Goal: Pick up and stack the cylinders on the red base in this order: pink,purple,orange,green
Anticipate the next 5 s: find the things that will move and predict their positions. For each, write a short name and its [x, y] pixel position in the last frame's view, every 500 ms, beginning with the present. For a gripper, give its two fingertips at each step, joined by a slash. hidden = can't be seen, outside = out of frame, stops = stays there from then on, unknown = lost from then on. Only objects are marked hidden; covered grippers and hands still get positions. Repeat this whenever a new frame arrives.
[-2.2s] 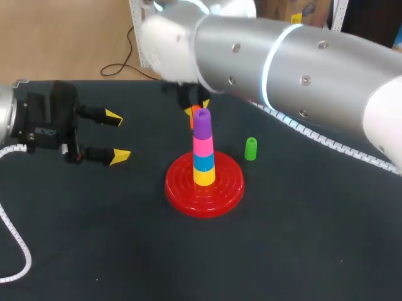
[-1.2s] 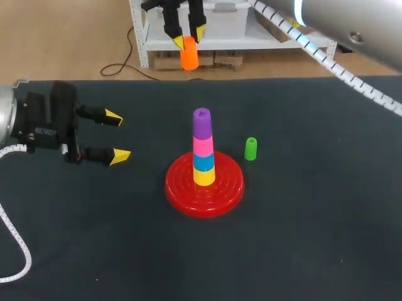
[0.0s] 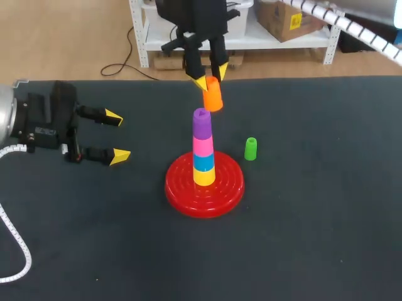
orange cylinder: [212, 94] [200, 99] [199, 101] [200, 101] [201, 103] stops
robot's right gripper: [206, 88]/[218, 81] [196, 95]/[207, 88] [195, 96]/[206, 89] [195, 96]/[206, 89] [197, 99]/[208, 92] [197, 104]/[208, 97] [187, 95]/[208, 83] [210, 72]/[252, 56] [222, 106]/[259, 92] [222, 124]/[257, 112] [229, 134]/[263, 122]

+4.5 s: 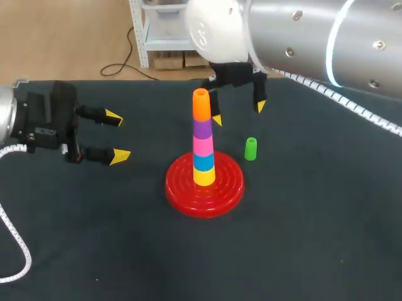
green cylinder: [251, 149] [251, 149] [251, 149] [251, 149] [251, 149] [251, 149] [251, 149] [251, 149] [251, 149] [249, 136] [245, 115]
robot's right gripper: [222, 124]/[257, 112] [229, 134]/[263, 122] [231, 140]/[265, 127] [227, 138]/[260, 126] [235, 150]/[266, 134] [235, 150]/[267, 136] [236, 149]/[268, 137] [242, 147]/[264, 139] [244, 144]/[258, 139] [245, 145]/[257, 141] [245, 137]/[254, 133]

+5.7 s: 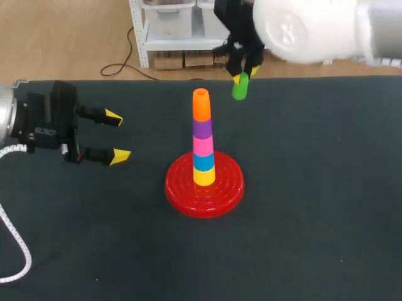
green cylinder: [241, 86] [233, 68] [232, 62] [234, 63] [228, 74] [218, 79] [211, 82] [209, 83] [206, 83] [203, 83] [200, 82]
robot's right gripper: [238, 81]/[247, 77] [236, 51]/[246, 45] [231, 56]/[241, 49] [231, 56]/[242, 50] [227, 68]/[238, 62] [212, 72]/[223, 67] [207, 77]/[218, 71] [201, 77]/[212, 71] [200, 77]/[211, 71] [199, 79]/[210, 73] [196, 75]/[207, 70]

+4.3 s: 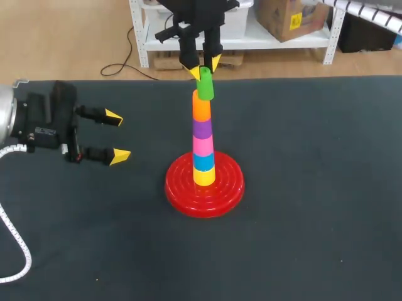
green cylinder: [205, 83] [201, 82] [200, 82] [200, 82] [200, 83] [200, 85] [200, 85] [200, 84] [200, 82] [199, 79] [197, 76]
robot's right gripper: [199, 78]/[210, 72] [197, 79]/[208, 73] [197, 74]/[208, 69] [195, 76]/[206, 71] [196, 77]/[207, 72] [199, 82]/[210, 77] [198, 82]/[209, 77] [196, 80]/[207, 76] [196, 79]/[208, 74] [193, 77]/[204, 72] [191, 67]/[202, 62]

